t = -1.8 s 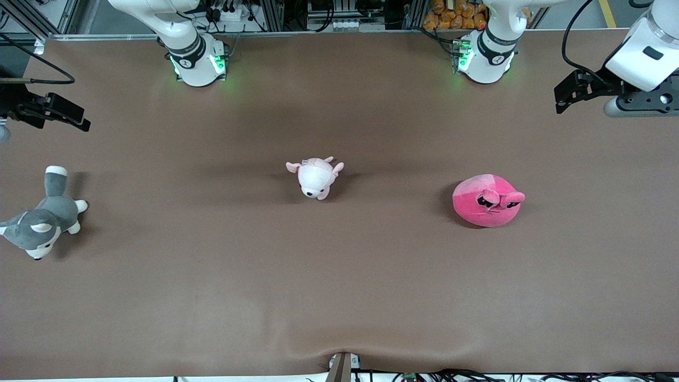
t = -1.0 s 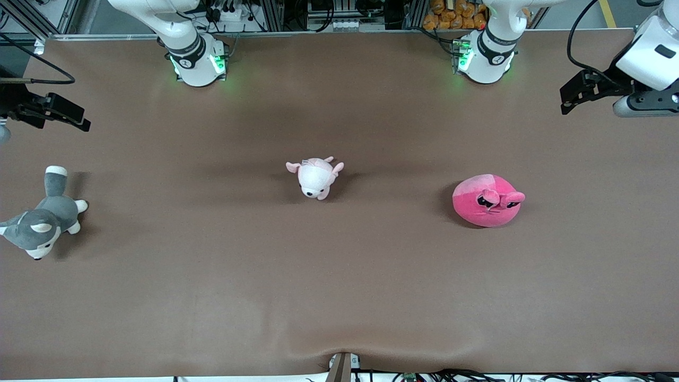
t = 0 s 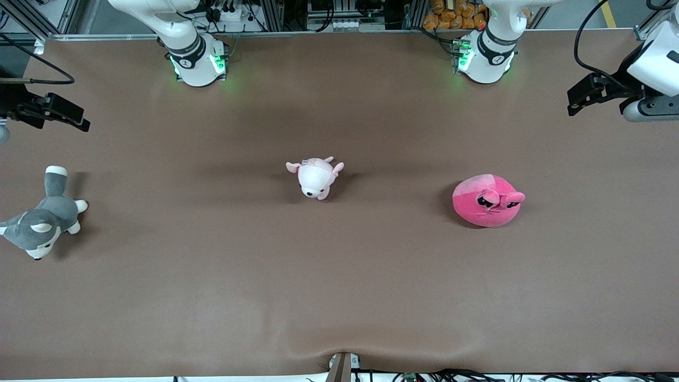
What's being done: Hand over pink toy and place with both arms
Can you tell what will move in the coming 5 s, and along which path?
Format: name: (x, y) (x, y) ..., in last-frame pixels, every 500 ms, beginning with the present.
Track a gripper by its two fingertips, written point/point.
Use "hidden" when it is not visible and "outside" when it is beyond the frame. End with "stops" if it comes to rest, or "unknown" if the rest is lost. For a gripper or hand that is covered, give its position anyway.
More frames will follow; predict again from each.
robot's left gripper: (573, 115)/(621, 111) (581, 115)/(629, 111) (584, 126)/(630, 117) (586, 129)/(624, 109) (595, 144)/(619, 111) (594, 157)/(605, 120) (558, 180)/(556, 144) (539, 200)/(531, 168) (526, 215)/(517, 185) (503, 207)/(501, 197) (497, 196)/(496, 192)
robot's right gripper: (44, 124)/(86, 127) (42, 124)/(84, 128) (46, 131)/(88, 134) (43, 134)/(85, 137) (31, 132)/(74, 136) (22, 129)/(65, 134) (30, 131)/(73, 135) (32, 129)/(75, 133) (32, 128)/(75, 132) (36, 128)/(79, 132) (39, 129)/(82, 132)

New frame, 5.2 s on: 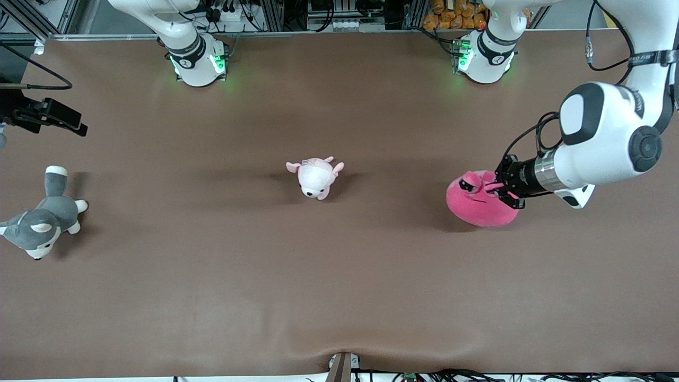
bright pink plush toy: (483, 198) (452, 188) (385, 165) (336, 156) (313, 160) (308, 162) (306, 159) (305, 158) (307, 158) (309, 157) (300, 157)
robot's left gripper: (491, 189)/(490, 185) (460, 174)/(459, 169) (391, 152)/(389, 148) (334, 138)/(332, 133) (311, 145)/(309, 141) (302, 142)/(300, 137) stops
robot's right gripper: (41, 129)/(84, 132) (59, 142)/(101, 143) (93, 173)/(134, 171) (123, 185)/(155, 183) (168, 158)/(191, 172) (232, 147)/(251, 171) (253, 138)/(268, 168) (267, 129)/(283, 160) (269, 128)/(285, 159) (281, 136)/(286, 147) (283, 140)/(285, 144)

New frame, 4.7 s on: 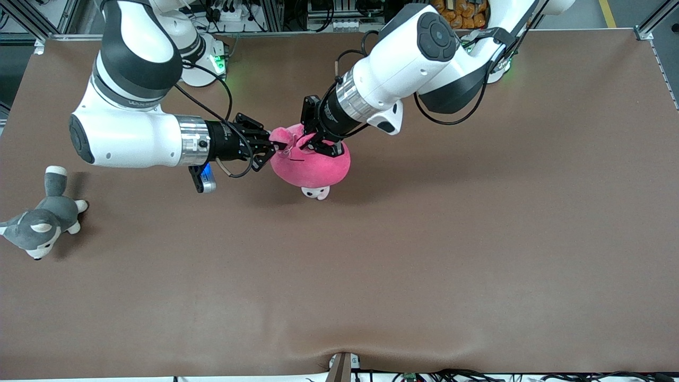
bright pink plush toy: (310, 157) (291, 157) (256, 164) (214, 171) (166, 171) (158, 179) (159, 185) (160, 192) stops
robot's left gripper: (302, 144)/(300, 140) (310, 154)/(302, 138) (353, 152)/(346, 113) (411, 137)/(426, 103) (471, 143)/(493, 112) (491, 148)/(522, 122) (533, 140)/(574, 122) (583, 126)/(633, 118) (610, 114)/(661, 109) (594, 113)/(644, 110) (590, 112)/(640, 109)
robot's right gripper: (283, 139)/(286, 144) (283, 141)/(285, 144) (269, 148)/(271, 152) (183, 154)/(184, 158) (132, 157)/(133, 160) (132, 167)/(133, 169) (135, 177)/(136, 179) (131, 180)/(136, 190) (96, 188)/(114, 199) (74, 185)/(106, 188) (57, 163)/(96, 162)

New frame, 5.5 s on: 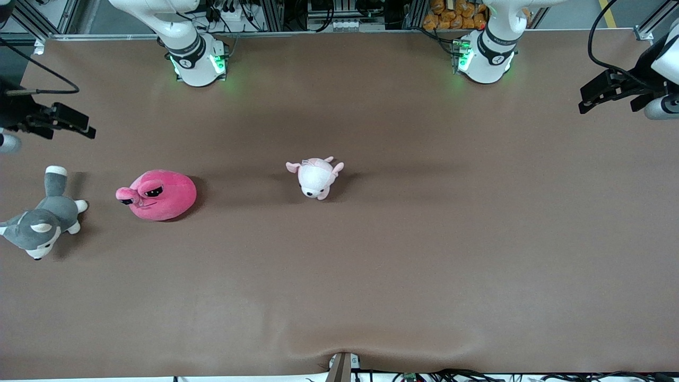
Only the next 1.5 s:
robot's right gripper: (53, 135)/(93, 134) (47, 121)/(90, 122) (34, 134)/(78, 132) (34, 133)/(78, 131)

